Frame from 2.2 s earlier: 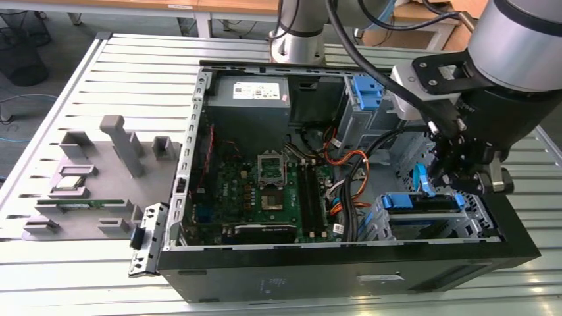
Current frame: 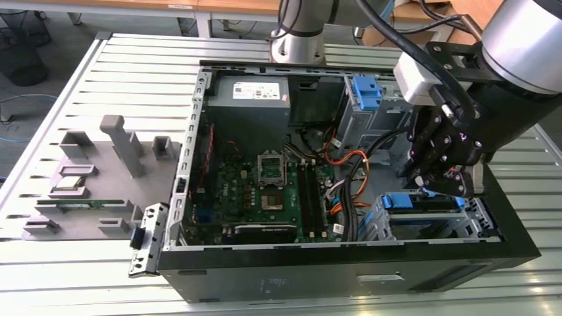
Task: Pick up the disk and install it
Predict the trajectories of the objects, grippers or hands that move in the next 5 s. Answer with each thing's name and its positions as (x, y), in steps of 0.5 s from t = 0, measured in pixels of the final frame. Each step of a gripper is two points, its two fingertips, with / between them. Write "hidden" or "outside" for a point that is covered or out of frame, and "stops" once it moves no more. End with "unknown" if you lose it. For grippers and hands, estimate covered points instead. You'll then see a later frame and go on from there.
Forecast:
gripper: (408, 176)/(412, 186) (416, 176)/(419, 186) (425, 176)/(429, 185) (435, 175)/(439, 185) (441, 175)/(445, 184) (445, 174)/(449, 183) (447, 174)/(451, 183) (447, 174)/(452, 183) (448, 174)/(452, 183) (451, 173)/(455, 183) (456, 173)/(460, 183)

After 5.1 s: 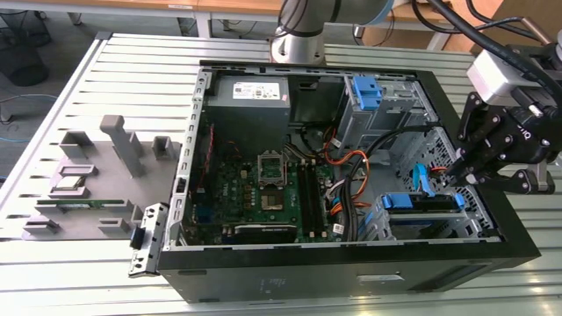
gripper: (456, 173)/(461, 183) (457, 173)/(461, 182) (457, 171)/(461, 180) (456, 170)/(461, 180) (449, 171)/(453, 180) (444, 171)/(448, 180) (444, 169)/(448, 178) (446, 165)/(450, 174) (453, 163)/(457, 172) (460, 162)/(464, 171) (465, 161)/(469, 170)

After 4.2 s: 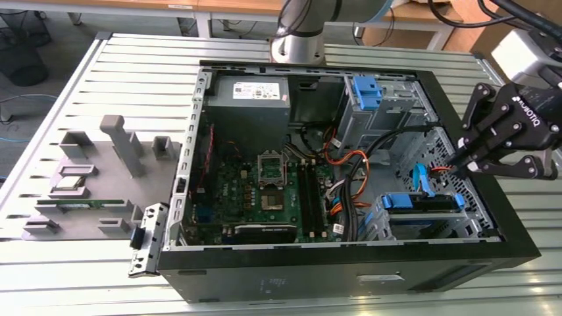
gripper: (456, 163)/(460, 172) (462, 161)/(466, 170) (467, 161)/(471, 170) (469, 163)/(473, 172) (468, 165)/(472, 174) stops

